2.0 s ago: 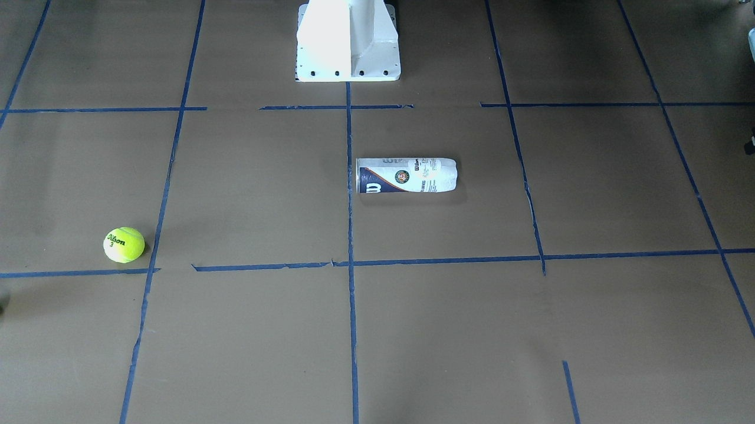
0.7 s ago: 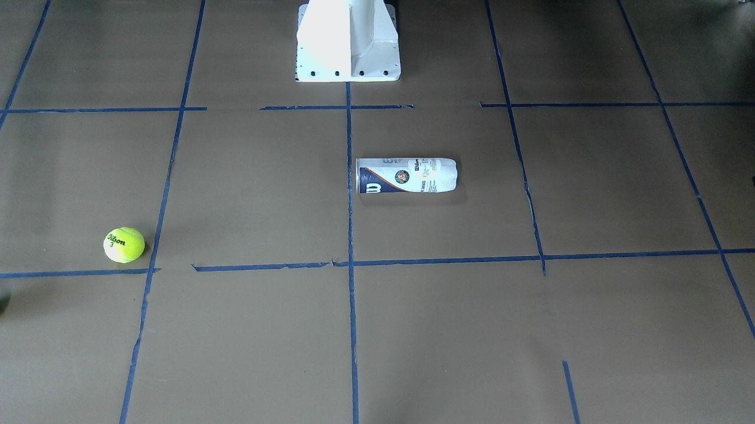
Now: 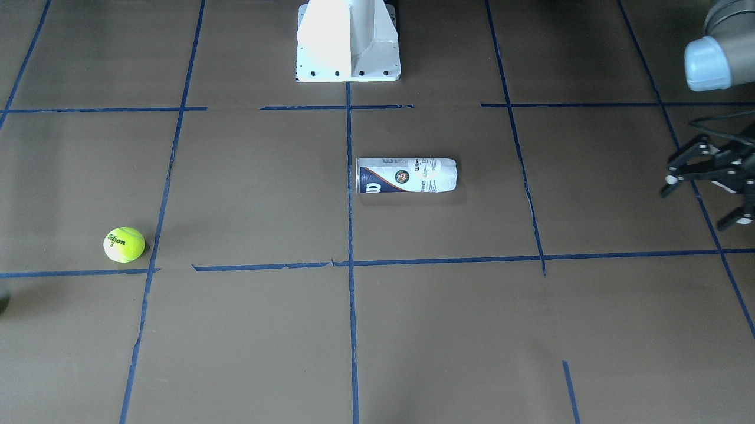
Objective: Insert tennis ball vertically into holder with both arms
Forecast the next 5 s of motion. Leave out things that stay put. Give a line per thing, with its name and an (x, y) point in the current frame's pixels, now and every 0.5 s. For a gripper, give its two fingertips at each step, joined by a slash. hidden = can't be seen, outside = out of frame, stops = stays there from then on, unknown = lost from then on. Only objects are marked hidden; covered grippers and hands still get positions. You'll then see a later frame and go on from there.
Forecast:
robot's left gripper: (731, 229)/(678, 199) (571, 231)/(530, 190) (454, 210)/(425, 170) (387, 182)/(369, 145) (374, 180)/(366, 146) (374, 179)/(368, 146) (375, 187)/(370, 155) (376, 194)/(371, 163) (375, 195)/(371, 165) (373, 194)/(368, 168) (366, 193)/(360, 167)

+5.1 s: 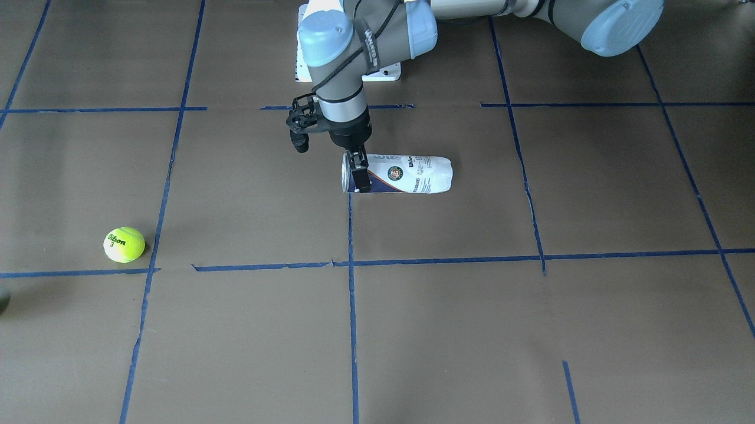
white tennis ball can: (398, 174) (368, 166) (346, 161) (345, 163) (343, 166) (349, 174) stops
robot's left gripper: (364, 192)/(359, 167) (341, 179)/(329, 149) (330, 169)/(315, 135) (338, 160)/(323, 124) (346, 179)/(330, 146) (351, 186)/(335, 152) stops
robot's right gripper: outside outside outside outside outside outside outside outside (72, 240)/(15, 260) (128, 245)/(78, 262) (137, 242)/(90, 258)

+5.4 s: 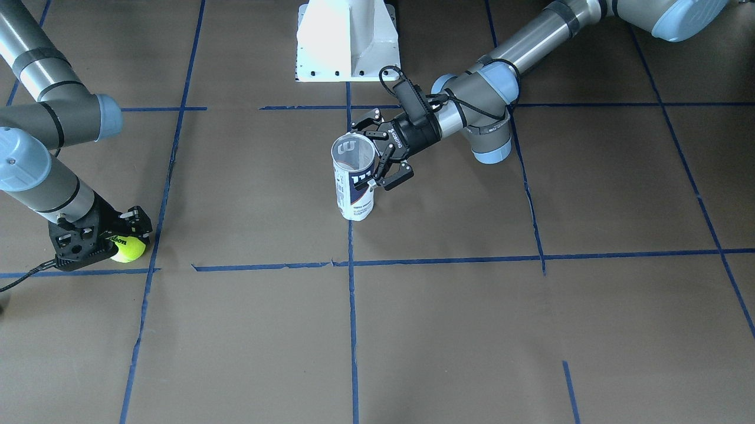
yellow tennis ball: (125, 245) (143, 230) (160, 215) (231, 179) (333, 132) (345, 132) (350, 134) hidden hidden hidden hidden
robot's right gripper: (140, 241)/(98, 256) (147, 239)/(113, 251) (196, 201)/(157, 211) (296, 152)/(257, 157) (357, 132)/(318, 134) (371, 136)/(333, 137) (379, 133)/(326, 135) (376, 133)/(323, 136) (297, 168)/(238, 177) (123, 232)/(54, 254) outside

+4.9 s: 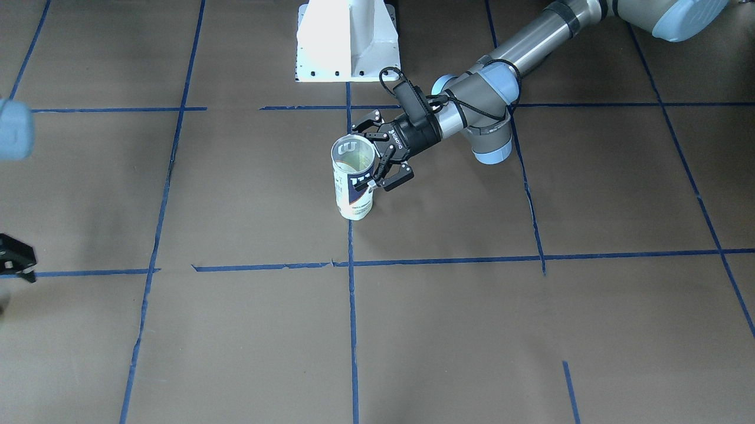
yellow tennis ball: hidden hidden hidden hidden hidden hidden hidden (247, 150) (289, 140) (346, 132) (349, 154)
robot's right gripper: (12, 284)/outside outside outside outside outside outside (98, 249)/(54, 263) (251, 155)/(210, 161) (343, 125)/(304, 128) (370, 128)/(333, 130) (379, 128)/(325, 130)

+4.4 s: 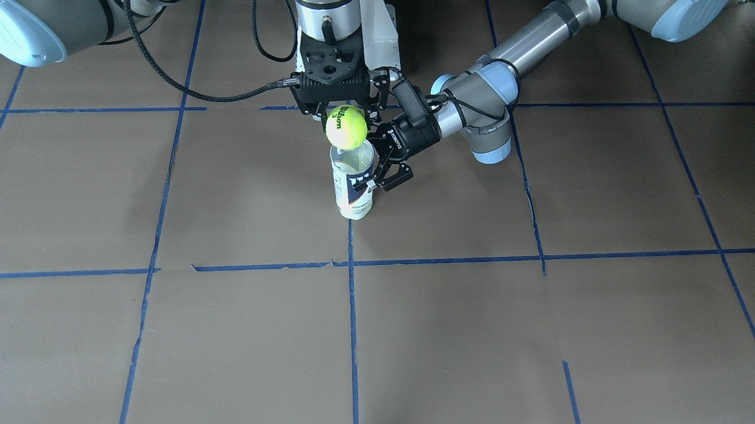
yellow tennis ball: (346, 127) (349, 149) (352, 170) (354, 179) stops
robot's left gripper: (352, 190)/(334, 155) (352, 190)/(334, 156) (353, 190)/(335, 156) (357, 192)/(336, 154) (356, 178)/(333, 135) (384, 208)/(351, 163) (472, 280)/(425, 236) (599, 316)/(539, 278) (719, 314)/(652, 288) outside/(750, 248) outside
robot's right gripper: (367, 126)/(329, 129) (377, 128)/(327, 131) (378, 127)/(325, 130) (328, 148)/(272, 154) (220, 186)/(157, 199) (87, 219)/(18, 239) outside outside outside stops

